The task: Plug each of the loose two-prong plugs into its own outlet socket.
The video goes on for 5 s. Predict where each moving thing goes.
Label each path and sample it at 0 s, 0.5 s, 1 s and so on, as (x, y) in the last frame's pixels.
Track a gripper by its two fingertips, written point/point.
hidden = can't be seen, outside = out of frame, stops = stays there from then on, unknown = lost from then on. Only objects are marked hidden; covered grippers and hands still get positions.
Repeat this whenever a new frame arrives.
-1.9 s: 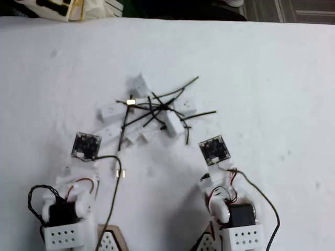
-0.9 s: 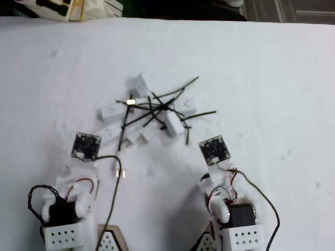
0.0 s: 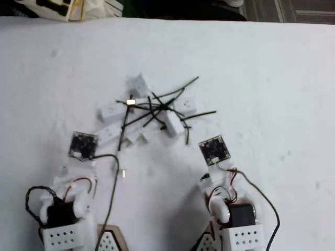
white outlet socket: (107, 134) (107, 134) (107, 134) (107, 134) (107, 134) (107, 134) (107, 138) (94, 142) (77, 152) (70, 159) (70, 160)
white two-prong plug: (120, 163) (120, 163) (120, 163) (120, 163) (120, 163) (120, 163) (124, 164) (127, 165) stops
left gripper: (87, 174)/(82, 173) (76, 142)/(66, 138) (86, 141)/(65, 130) (93, 142)/(77, 128) (101, 143)/(89, 126) (108, 143)/(102, 124) (109, 147)/(101, 130) (98, 154)/(88, 138) (83, 164)/(70, 153) (77, 170)/(62, 162) (78, 170)/(63, 163)
right gripper: (203, 178)/(208, 175) (203, 178)/(208, 175) (203, 178)/(208, 175) (203, 178)/(208, 175) (203, 178)/(208, 175) (203, 178)/(208, 175) (203, 178)/(208, 175) (203, 178)/(208, 175) (203, 178)/(208, 175) (199, 178)/(204, 174) (182, 177)/(189, 170)

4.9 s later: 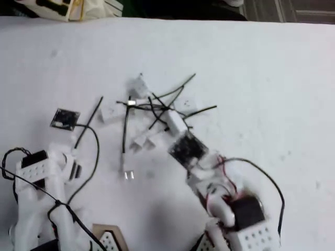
white two-prong plug: (127, 165) hidden hidden hidden (142, 163) (159, 180) hidden hidden (156, 180) (157, 176) (170, 159)
right gripper: (189, 177)/(196, 172) (154, 174)/(164, 163) (125, 171)/(139, 157) (127, 170)/(138, 159) (139, 168)/(148, 159) (175, 159)/(187, 152) (152, 191)/(166, 178) (141, 188)/(158, 172) (151, 186)/(160, 176) (153, 183)/(160, 174) (166, 165)/(174, 157)

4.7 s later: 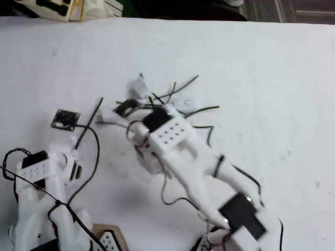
white outlet socket: (70, 160) (70, 159) (89, 135) (119, 132) (121, 145) (122, 154) stops
white two-prong plug: (158, 158) (179, 159) (206, 154) (213, 154) (213, 154) (213, 154) (188, 162) (169, 168) (162, 168) (160, 168) (151, 172)
left gripper: (78, 170)/(63, 163) (78, 169)/(63, 162) (95, 149)/(81, 141) (124, 145)/(111, 133) (125, 156)/(113, 143) (127, 161)/(109, 143) (127, 144)/(111, 129) (137, 140)/(123, 125) (140, 144)/(125, 128) (124, 138)/(106, 125) (138, 148)/(120, 135)
right gripper: (153, 164)/(161, 155) (174, 165)/(183, 158) (199, 155)/(210, 151) (205, 155)/(217, 152) (205, 155)/(217, 152) (205, 155)/(217, 152) (182, 164)/(193, 159) (163, 172)/(175, 164) (156, 172)/(168, 165) (154, 172)/(166, 164) (145, 174)/(156, 166)

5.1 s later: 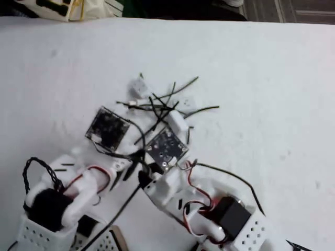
white two-prong plug: (149, 173) (152, 173) (148, 172) (134, 169) (128, 164) (125, 159) (124, 156) (122, 158) (120, 158) hidden hidden
left gripper: (143, 151)/(125, 137) (146, 170)/(127, 152) (95, 139)/(73, 134) (64, 147)/(43, 150) (61, 153)/(40, 157) (63, 156)/(43, 160) (65, 158)/(44, 162) stops
right gripper: (142, 175)/(153, 167) (146, 176)/(156, 168) (140, 174)/(152, 166) (128, 172)/(138, 164) (123, 168)/(132, 160) (120, 164)/(129, 155) (119, 161)/(128, 153) (117, 162)/(126, 154) (118, 163)/(127, 155) (122, 164)/(131, 155) (121, 163)/(130, 155)

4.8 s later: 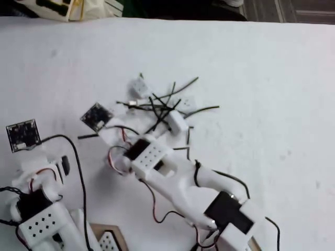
white outlet socket: (125, 153) hidden hidden hidden hidden (122, 156) (135, 129) (161, 88) (174, 65) (171, 71) (168, 72)
right gripper: (122, 164)/(130, 155) (120, 163)/(129, 154) (120, 165)/(128, 156) (121, 166)/(129, 157) (119, 168)/(128, 159) (119, 167)/(127, 158) (129, 143)/(137, 135) (152, 102)/(161, 96) (162, 76)/(172, 71) (158, 83)/(172, 78) (160, 97)/(176, 92)

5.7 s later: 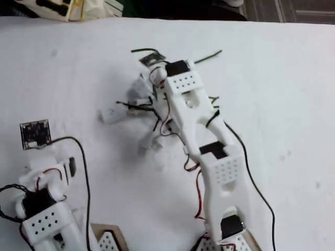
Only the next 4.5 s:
white outlet socket: (175, 120) (175, 116) (177, 102) (174, 100) (152, 117) (142, 131) (140, 143) (138, 152) stops
white outlet socket: (114, 112) (115, 112) (114, 109) (114, 109) (114, 109) (114, 109) (114, 109) (114, 107) stops
white outlet socket: (141, 86) (138, 87) (133, 88) (130, 89) stops
right gripper: (163, 117)/(181, 112) (165, 114)/(182, 109) (169, 100)/(186, 95) (165, 103)/(183, 96) (143, 127)/(159, 116) (134, 142)/(150, 130) (132, 153)/(147, 141) (133, 157)/(151, 144) (147, 153)/(164, 141) (163, 152)/(181, 142)

